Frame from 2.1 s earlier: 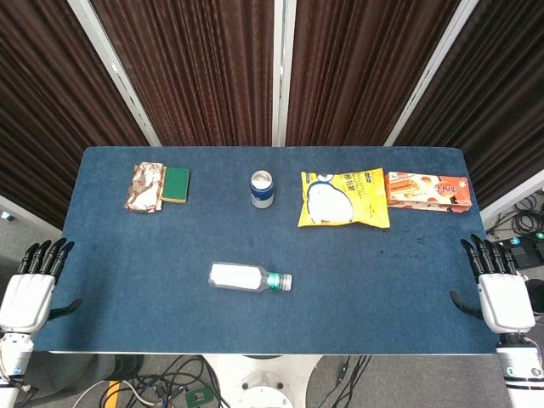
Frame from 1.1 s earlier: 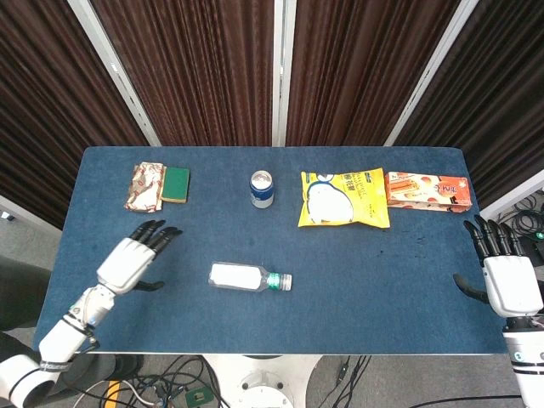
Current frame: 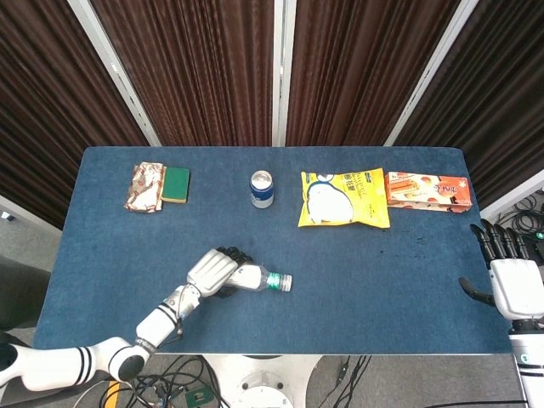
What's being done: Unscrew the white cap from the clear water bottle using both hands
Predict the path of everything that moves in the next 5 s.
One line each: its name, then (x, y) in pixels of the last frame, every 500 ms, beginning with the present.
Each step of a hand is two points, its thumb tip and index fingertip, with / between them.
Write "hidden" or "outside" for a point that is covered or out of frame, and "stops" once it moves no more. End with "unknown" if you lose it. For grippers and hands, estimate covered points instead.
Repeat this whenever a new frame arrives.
clear water bottle: (246, 276) (246, 272) (244, 259) (251, 262) stops
white bottle cap: (286, 283) (287, 271) (286, 253) (293, 257) (298, 253) stops
left robot hand: (235, 290)/(252, 260) (238, 285)/(250, 255) (237, 274)/(247, 243) (245, 276)/(255, 245) (248, 274)/(259, 243) stops
right robot hand: (461, 278)/(471, 224) (435, 272)/(440, 220) (365, 267)/(356, 224) (324, 267)/(314, 236) (312, 273)/(300, 241) (307, 273)/(294, 241) (306, 275)/(293, 243) (309, 275)/(297, 243) (306, 275)/(293, 244) (309, 275)/(298, 243) (306, 276)/(292, 244)

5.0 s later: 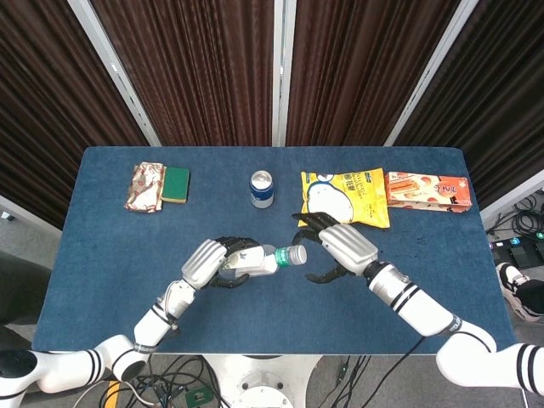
clear water bottle: (254, 260) (255, 260) (254, 260) (254, 259) (253, 257) (253, 257) (253, 258) (254, 258) (253, 258) (252, 258) (242, 259)
white bottle cap: (298, 254) (299, 255) (298, 255) (298, 252) (298, 248) (298, 248) (298, 249) (299, 249) (299, 249) (301, 248) (313, 250)
left robot hand: (249, 275)/(259, 244) (249, 275)/(260, 244) (249, 275)/(259, 244) (248, 274)/(258, 243) (249, 272)/(258, 241) (249, 272)/(258, 241) (248, 272)/(259, 241) (249, 273)/(259, 241) (249, 273)/(259, 241) (247, 273)/(258, 242) (235, 274)/(247, 242)
right robot hand: (306, 276)/(292, 244) (309, 276)/(297, 245) (306, 275)/(293, 244) (305, 269)/(293, 238) (308, 265)/(296, 235) (312, 266)/(298, 236) (310, 267)/(296, 237) (308, 264)/(295, 234) (303, 260)/(293, 235) (305, 258)/(298, 236) (316, 260)/(309, 239)

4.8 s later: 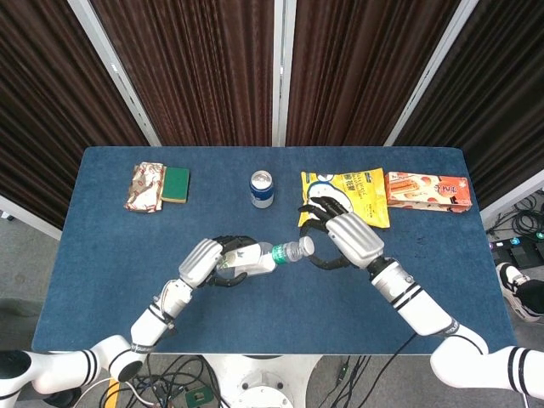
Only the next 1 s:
clear water bottle: (252, 259) (228, 260) (218, 260)
white bottle cap: (306, 247) (323, 255) (317, 268)
left robot hand: (246, 273)/(257, 242) (218, 275)/(231, 241) (188, 269)/(200, 230)
right robot hand: (309, 257)/(302, 235) (326, 265)/(319, 245) (325, 275)/(313, 256)

